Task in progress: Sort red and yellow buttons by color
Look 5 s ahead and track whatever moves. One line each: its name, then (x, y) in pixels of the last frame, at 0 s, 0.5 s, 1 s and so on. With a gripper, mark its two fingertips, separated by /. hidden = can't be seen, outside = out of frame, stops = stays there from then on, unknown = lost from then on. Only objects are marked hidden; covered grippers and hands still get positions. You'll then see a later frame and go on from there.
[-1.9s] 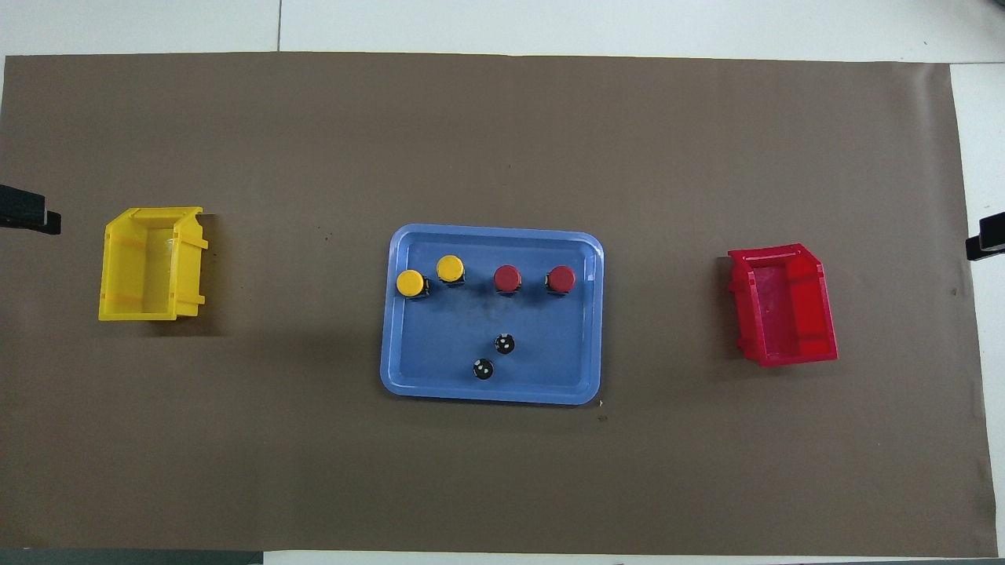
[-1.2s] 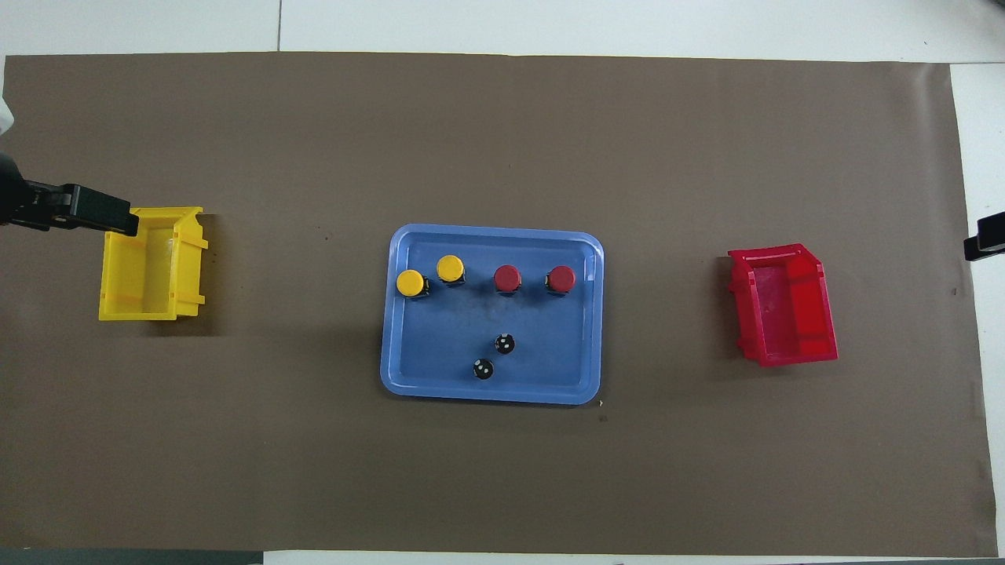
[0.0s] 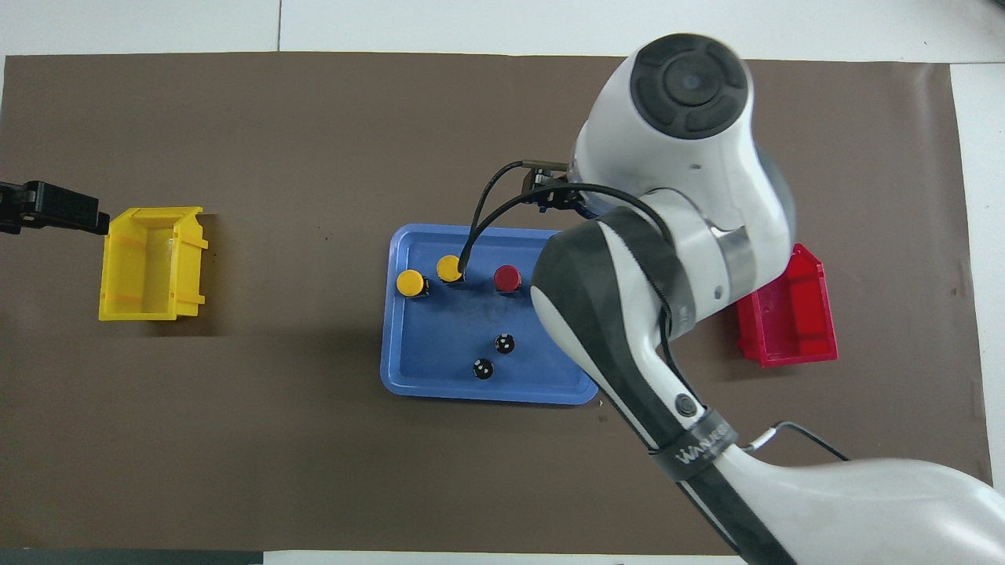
red push button: hidden hidden (559, 281) hidden hidden (645, 252) (747, 282) (794, 306) hidden hidden (788, 331)
robot's left gripper: (97, 223)/(14, 223) (97, 223)/(14, 223) (102, 223)/(19, 222) (101, 223)/(18, 223) (101, 225)/(19, 225) (214, 205)/(141, 216) (390, 235)/(340, 246) (429, 266)/(383, 275) (427, 272)/(382, 280) (428, 275)/(385, 283) (423, 281)/(398, 285)
robot's right gripper: (606, 221)/(538, 211) (581, 248)/(524, 241) (587, 276)/(539, 272) (581, 280)/(541, 277) (572, 280)/(547, 278) (712, 233)/(680, 233) (821, 280)/(792, 281) (811, 303)/(784, 305) (810, 317)/(785, 319) (800, 326)/(775, 328) (808, 322)/(772, 324)

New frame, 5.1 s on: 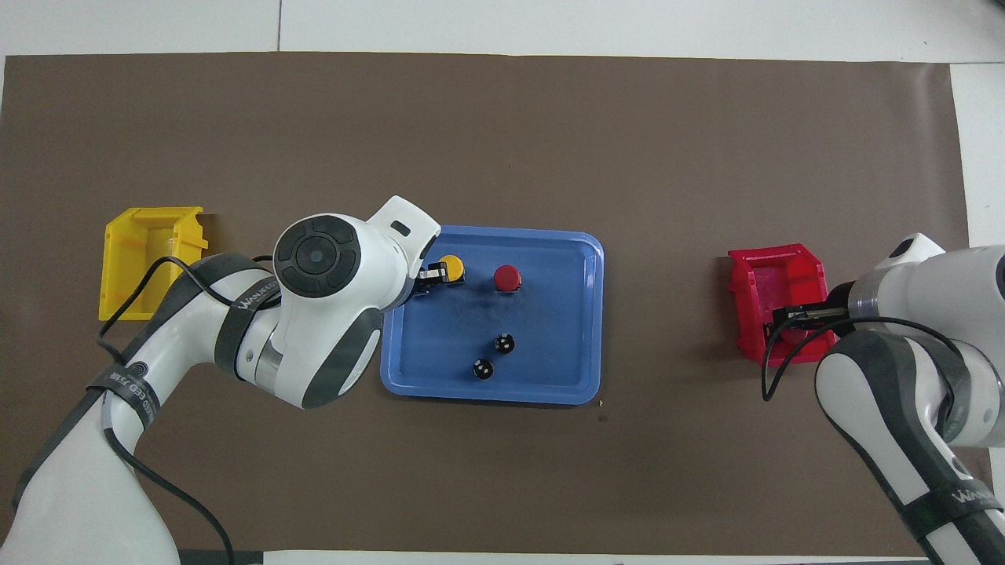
red push button: (507, 279) (507, 279) (507, 279) hidden (507, 279) hidden hidden hidden (705, 226) (787, 245) (792, 270)
yellow push button: hidden (253, 246) (123, 242) (119, 259) (140, 278) (144, 282) (144, 282) hidden hidden (144, 282) (144, 282)
robot's left gripper: (422, 279)/(397, 284) (281, 243)/(252, 249) (111, 234)/(82, 239) (122, 264)/(95, 266) (148, 281)/(123, 281) (116, 249)/(55, 248) (66, 225)/outside (71, 224)/outside (313, 209)/(245, 216) (471, 250)/(414, 255) (468, 255)/(418, 261)
robot's right gripper: (814, 316)/(777, 319) (835, 259)/(789, 263) (599, 220)/(548, 213) (526, 246)/(483, 241) (529, 261)/(488, 257) (527, 272)/(488, 268) (526, 276)/(489, 273) (522, 272)/(497, 270) (703, 216)/(672, 214) (813, 238)/(785, 239) (798, 264)/(772, 267)

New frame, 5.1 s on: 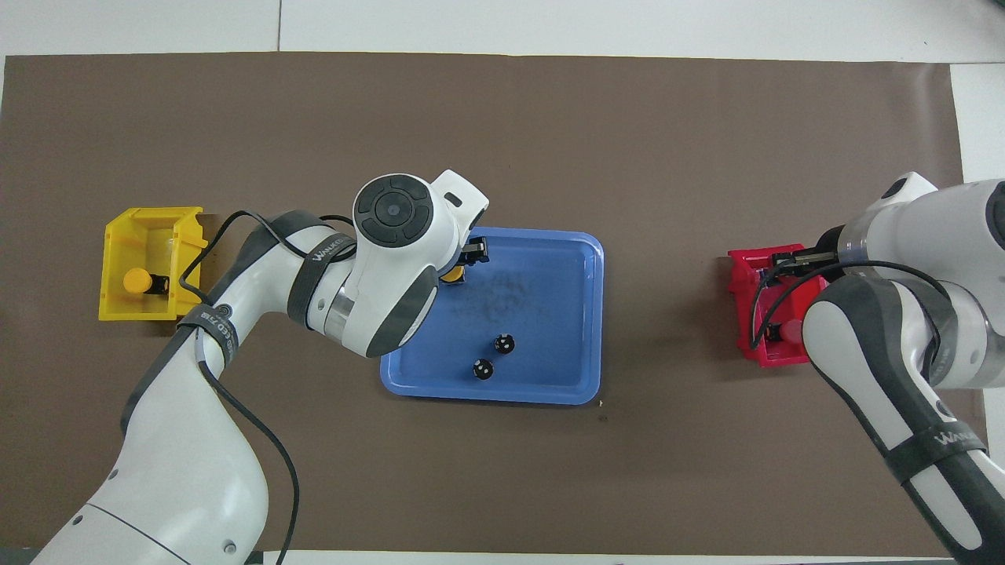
yellow push button: (451, 270) hidden hidden (240, 205) (106, 203) (112, 222) (134, 235) (148, 236) stops
robot's left gripper: (468, 255)/(418, 262) (465, 263)/(439, 267) (439, 241)/(415, 246) (244, 190)/(216, 196) (92, 196)/(64, 198) (122, 218)/(96, 219) (149, 237)/(125, 237) (163, 237)/(139, 237) (168, 232)/(140, 231) (158, 227)/(127, 226) (112, 203)/(58, 202)
robot's right gripper: (799, 266)/(772, 269) (795, 277)/(770, 279) (800, 279)/(763, 282) (837, 256)/(785, 262) (936, 245)/(858, 253) outside/(965, 253) stops

